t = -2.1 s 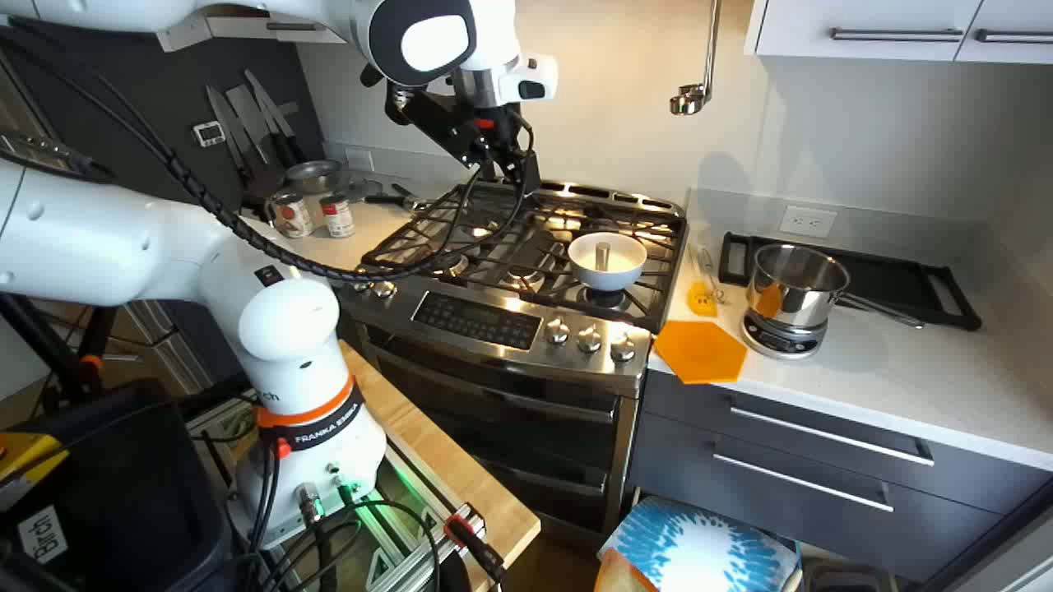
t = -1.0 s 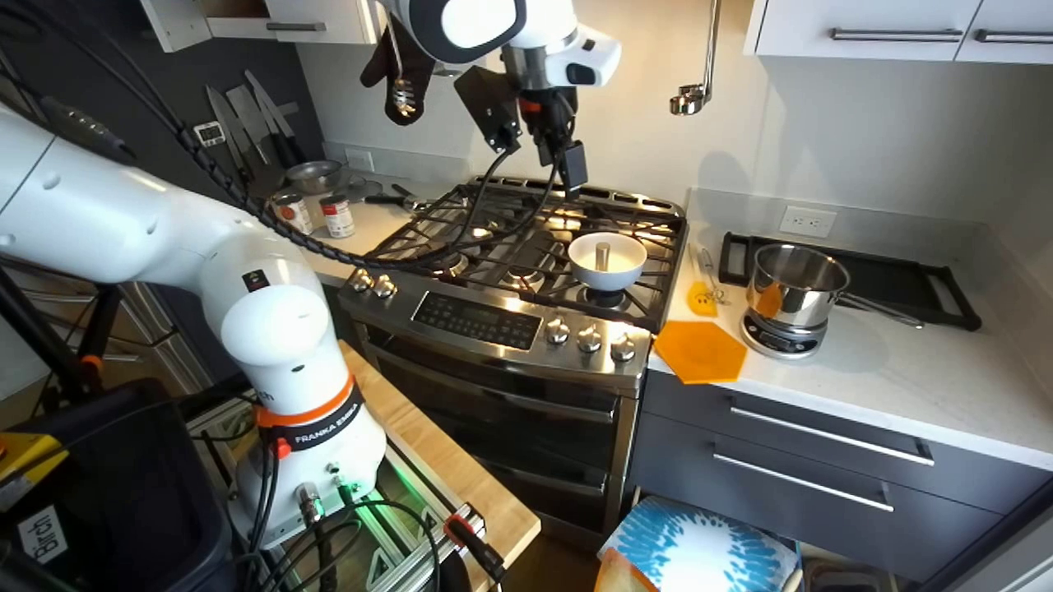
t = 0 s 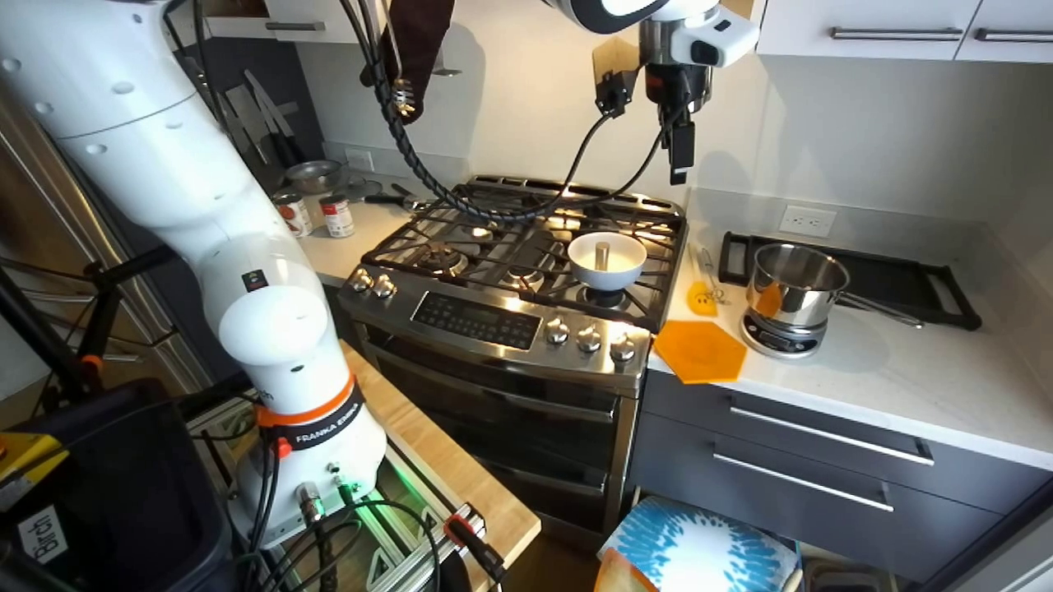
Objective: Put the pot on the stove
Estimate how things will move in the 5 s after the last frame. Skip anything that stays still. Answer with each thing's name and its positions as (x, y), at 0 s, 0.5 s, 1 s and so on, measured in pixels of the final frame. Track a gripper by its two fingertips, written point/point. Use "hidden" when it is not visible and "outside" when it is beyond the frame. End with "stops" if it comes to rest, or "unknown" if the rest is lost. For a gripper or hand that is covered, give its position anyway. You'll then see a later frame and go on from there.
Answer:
stainless steel pot: (798, 286) (798, 286) (798, 286) (798, 286) (798, 286) (798, 286) (799, 284) (811, 266) (822, 248) (820, 236) (803, 229)
gripper: (679, 184)/(670, 151) (698, 209)/(702, 178) (729, 241)/(746, 217) (733, 242)/(753, 220) (752, 268)/(780, 248) (759, 284)/(784, 265) (762, 297)/(774, 288) (766, 294)/(768, 293) (787, 277)/(788, 276) (787, 244)/(788, 243) (775, 243)/(776, 241)

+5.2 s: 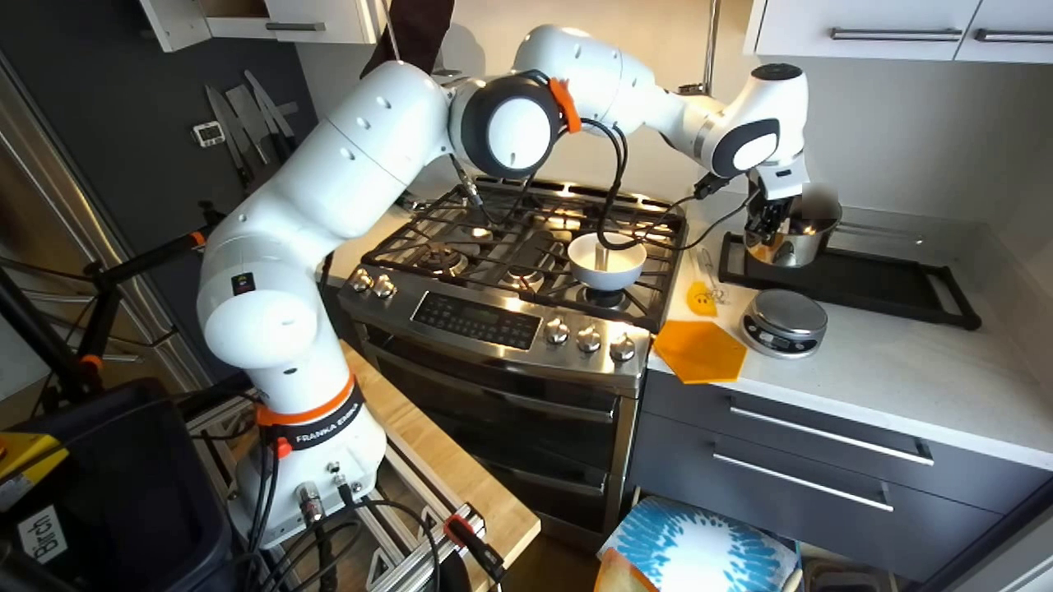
stainless steel pot: (796, 227) (780, 229) (739, 210) (659, 186) (561, 178) (492, 189) (485, 192) (491, 202) (492, 210) (488, 215) (503, 208)
gripper: (769, 245)/(771, 244) (754, 251)/(755, 249) (743, 242)/(743, 240) (654, 215)/(654, 212) (565, 200)/(565, 197) (501, 214)/(500, 212) (500, 216)/(499, 214) (503, 222)/(503, 220) (518, 223)/(517, 221) (506, 226)/(505, 225) (516, 222)/(515, 221)

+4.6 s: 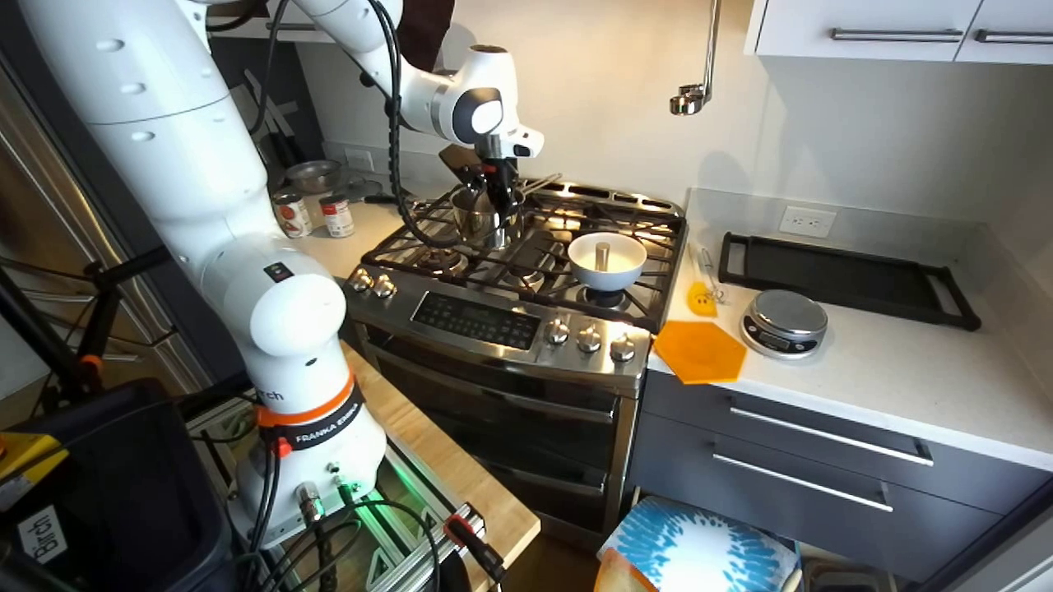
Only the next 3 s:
stainless steel pot: (487, 215) (507, 206) (525, 212) (527, 216) stops
gripper: (506, 227)/(505, 226) (521, 217)/(520, 216) (535, 220)/(534, 219) (536, 225)/(536, 223) (539, 230)/(538, 228) (536, 229)/(534, 225) (523, 211)/(514, 197)

